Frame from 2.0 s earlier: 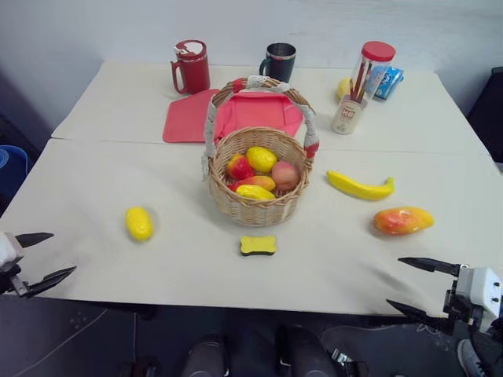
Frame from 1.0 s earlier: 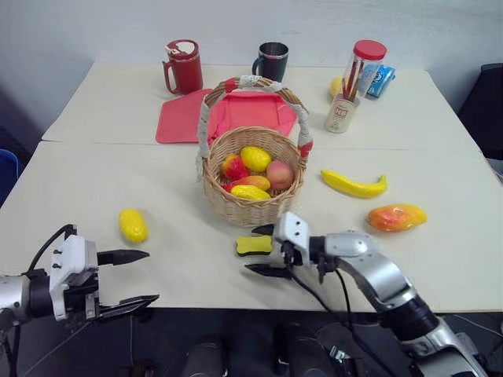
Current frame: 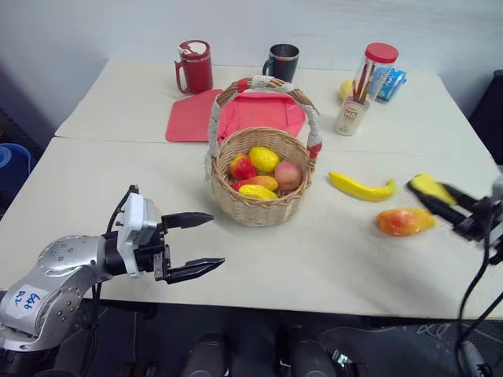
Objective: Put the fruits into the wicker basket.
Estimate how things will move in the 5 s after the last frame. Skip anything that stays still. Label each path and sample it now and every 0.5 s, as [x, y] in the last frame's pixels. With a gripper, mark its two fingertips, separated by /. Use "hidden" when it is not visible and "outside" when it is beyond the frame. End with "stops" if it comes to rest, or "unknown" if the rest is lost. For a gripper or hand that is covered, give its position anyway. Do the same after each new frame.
yellow and black sponge: [432, 191] [454, 199] [447, 202] [450, 209] [446, 205] [451, 208] [460, 214] [457, 211] [453, 209] [442, 201] hidden
yellow oblong fruit: hidden hidden [130, 228] [135, 225] [130, 229] [141, 222] [185, 163] [218, 153] [224, 163] [222, 172] [221, 173]
orange-red papaya: [406, 221] [395, 215] [394, 216] [397, 221] [394, 218] [398, 219] [406, 224] [402, 221] [399, 220] [390, 214] [391, 214]
yellow banana: [362, 188] [351, 184] [350, 185] [355, 189] [351, 186] [355, 187] [362, 190] [360, 188] [357, 188] [347, 185] [347, 185]
wicker basket: [262, 163] [251, 163] [250, 164] [256, 164] [251, 164] [255, 163] [263, 163] [260, 163] [257, 163] [247, 164] [246, 165]
left gripper: [214, 218]/[226, 260] [199, 205]/[215, 244] [145, 207]/[167, 236] outside [102, 213]/[129, 215] [154, 201]/[163, 204] [200, 129]/[211, 143] [211, 134]/[221, 155] [181, 171]/[190, 201] [165, 200]/[172, 240] [189, 203]/[196, 246]
right gripper: [428, 181]/[408, 185] [460, 186]/[444, 191] [445, 175]/[420, 186] [300, 211]/[294, 260] [297, 209]/[291, 256] [307, 197]/[295, 241] [353, 173]/[325, 208] outside outside [500, 287]/[465, 295] [404, 200]/[393, 233]

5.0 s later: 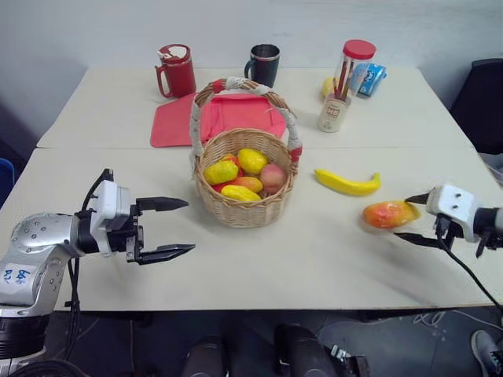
yellow and black sponge: hidden hidden hidden [449, 200] [456, 206] [436, 196] hidden [452, 202] hidden [446, 200] hidden
yellow oblong fruit: [221, 173] [221, 173] [222, 172] [222, 170] [231, 169] [215, 173] [224, 171] [225, 170] [222, 170] [218, 163] [214, 165]
orange-red papaya: [391, 214] [370, 207] [269, 172] [257, 175] [265, 178] [249, 180] [259, 179] [260, 179] [257, 180] [252, 172] [248, 172]
yellow banana: [347, 185] [348, 184] hidden [352, 183] [359, 186] [341, 182] [352, 184] [354, 196] [257, 170] [228, 177] [224, 180]
wicker basket: [246, 165] [247, 165] [249, 164] [250, 161] [257, 162] [240, 164] [251, 163] [252, 162] [248, 161] [242, 157] [238, 159]
left gripper: [189, 203]/[196, 246] [189, 208]/[198, 251] [164, 195]/[182, 230] [157, 191]/[179, 225] [154, 187]/[174, 220] [173, 184]/[187, 219] [191, 194]/[204, 233] [178, 192]/[196, 231] [150, 197]/[174, 229] [152, 196]/[176, 227] [152, 185]/[178, 219]
right gripper: [404, 200]/[393, 233] [369, 195]/[365, 220] [275, 168]/[261, 190] [260, 166]/[242, 189] [403, 209]/[374, 232] [445, 211]/[412, 234] [358, 167]/[344, 193] [360, 193]/[353, 207] [269, 170]/[258, 188] [233, 149]/[218, 164] [322, 156]/[313, 189]

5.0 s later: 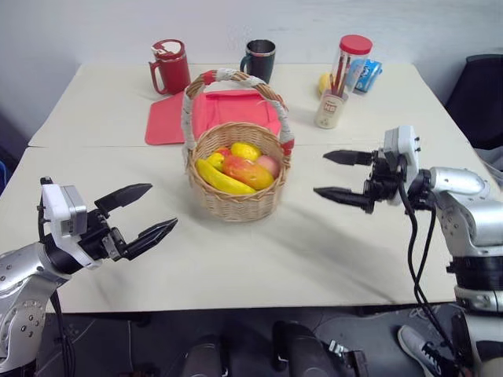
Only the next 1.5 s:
yellow oblong fruit: [214, 165] [218, 165] [280, 154] [362, 139]
orange-red papaya: [248, 172] [253, 174] [313, 175] [380, 160]
yellow banana: [224, 180] [228, 181] [282, 174] [354, 151]
wicker basket: [238, 159] [244, 159] [310, 156] [385, 145]
left gripper: [152, 185]/[178, 219] [160, 185]/[183, 219] [167, 185]/[189, 219] [185, 177]/[202, 212]
right gripper: [322, 156]/[313, 189] [269, 143]/[266, 157] [348, 152]/[344, 159] [416, 146]/[409, 150]

